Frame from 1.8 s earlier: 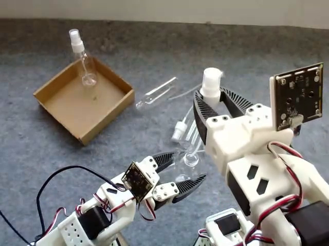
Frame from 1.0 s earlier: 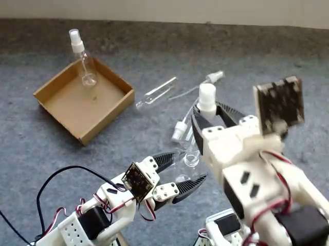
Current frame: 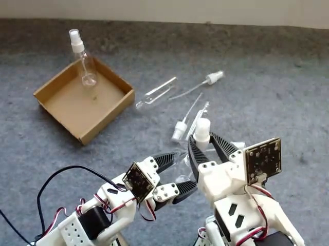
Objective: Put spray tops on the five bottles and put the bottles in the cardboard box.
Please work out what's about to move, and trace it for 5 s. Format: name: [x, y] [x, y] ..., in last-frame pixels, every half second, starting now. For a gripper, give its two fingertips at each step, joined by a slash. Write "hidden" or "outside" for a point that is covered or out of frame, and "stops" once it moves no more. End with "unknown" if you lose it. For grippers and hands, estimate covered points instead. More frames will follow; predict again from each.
white spray top with tube: [201, 138] [191, 152] [183, 145] [175, 137] [167, 130] [160, 124] [159, 123] [156, 121] [142, 111] [124, 104] [128, 106]
clear plastic bottle: [186, 169] [186, 171] [179, 162] [172, 154] [166, 146] [161, 140] [160, 139] [157, 137] [145, 124] [132, 113] [137, 113]
left gripper: [178, 153]/[200, 182] [181, 154]/[198, 186] [172, 146]/[194, 172] [163, 139]/[190, 158] [155, 132]/[186, 146] [148, 127]/[181, 138] [147, 127]/[180, 137] [145, 125]/[178, 134] [132, 115]/[168, 120] [116, 106]/[155, 106] [121, 107]/[160, 107]
right gripper: [191, 136]/[209, 132] [180, 154]/[198, 147] [190, 150]/[202, 145] [200, 145]/[207, 142] [206, 139]/[209, 139] [198, 132]/[201, 132] [199, 131]/[202, 131] [199, 130]/[202, 129] [190, 127]/[193, 126] [172, 123]/[175, 122] [146, 141]/[149, 139]

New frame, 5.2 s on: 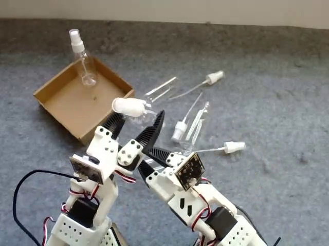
white spray top with tube: [132, 108] [128, 112] [124, 116] [101, 113] [69, 102] [57, 88] [52, 81] [48, 76] [45, 74] [40, 70] [36, 68]
clear plastic bottle: [140, 115] [137, 113] [134, 112] [111, 106] [78, 97] [64, 92] [58, 91] [54, 90] [52, 89] [49, 88] [47, 88]
left gripper: [125, 109]/[163, 110] [123, 107]/[161, 109] [120, 105]/[158, 108] [95, 100]/[134, 99] [59, 94]/[99, 87] [46, 92]/[82, 85] [42, 90]/[74, 83] [38, 85]/[67, 78] [36, 82]/[62, 75] [33, 81]/[59, 74] [31, 81]/[57, 75]
right gripper: [135, 150]/[137, 147] [150, 139]/[153, 137] [165, 128]/[168, 127] [172, 126]/[174, 126] [172, 130]/[175, 129] stops

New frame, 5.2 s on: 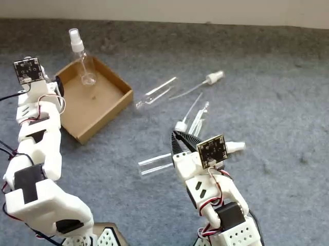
white spray top with tube: [37, 69] [38, 71] [39, 74] [39, 76] stops
clear plastic bottle: [48, 89] [49, 91] [50, 94] stops
left gripper: [31, 82]/[57, 76] [32, 84]/[58, 78] [31, 86]/[61, 80] [30, 87]/[63, 81] [29, 90]/[63, 83] [29, 104]/[66, 98] [76, 118]/[110, 125] [120, 130]/[144, 150] [151, 138]/[165, 166] [163, 142]/[172, 169] [166, 145]/[174, 170]
right gripper: [172, 131]/[175, 130] [172, 131]/[175, 130] [172, 131]/[175, 130] [172, 131]/[175, 130] [172, 131]/[175, 130] [174, 131]/[177, 130] [204, 124]/[207, 123] [216, 122]/[219, 121] [218, 120]/[221, 120] stops

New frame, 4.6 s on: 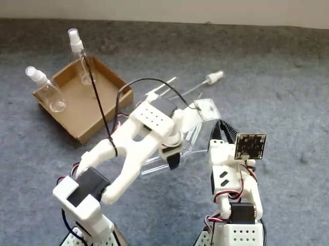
clear plastic bottle: [163, 164] [163, 164] [163, 164] [157, 168] [148, 176] stops
left gripper: [164, 142]/[173, 170] [166, 145]/[174, 170] [167, 148]/[175, 171] [165, 149]/[172, 169] [160, 150]/[164, 165] [155, 160]/[159, 186] [159, 160]/[167, 184] [157, 161]/[165, 185] [155, 161]/[164, 186] [153, 162]/[162, 187] [151, 162]/[159, 187]

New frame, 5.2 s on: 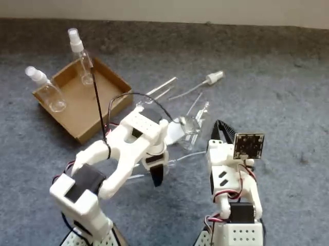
left gripper: [150, 162]/[157, 187] [151, 162]/[158, 187] [151, 162]/[158, 187] [149, 155]/[158, 178] [140, 139]/[152, 156] [134, 135]/[146, 152] [138, 146]/[152, 166] [142, 152]/[156, 175] [146, 156]/[159, 182] [146, 163]/[156, 192] [147, 166]/[153, 196]
right gripper: [216, 120]/[220, 120] [216, 120]/[220, 120] [216, 120]/[220, 120] [216, 120]/[220, 120] [216, 120]/[220, 120] [216, 120]/[220, 120] [218, 120]/[222, 120] [234, 124]/[237, 124] [252, 129]/[255, 130] [256, 130]/[259, 131] [256, 130]/[259, 131]

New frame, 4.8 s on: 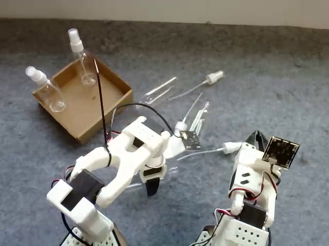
clear plastic bottle: [149, 179] [152, 173] [153, 172] [154, 168] [156, 164] [157, 155] [157, 146] [145, 138] [133, 131] [123, 125] [123, 127]
left gripper: [144, 167]/[151, 196] [150, 166]/[156, 196] [155, 164]/[163, 194] [156, 158]/[164, 186] [158, 153]/[164, 178] [156, 143]/[164, 167] [147, 137]/[171, 157] [133, 127]/[164, 145] [122, 119]/[152, 132] [113, 115]/[143, 121] [112, 117]/[142, 121]
right gripper: [256, 130]/[259, 131] [256, 130]/[259, 131] [256, 130]/[259, 131] [256, 130]/[259, 131] [256, 130]/[259, 131] [255, 132]/[258, 132] [254, 133]/[257, 133] [251, 136]/[254, 137] [240, 141]/[243, 141] [235, 145]/[240, 142] [231, 150]/[237, 139]

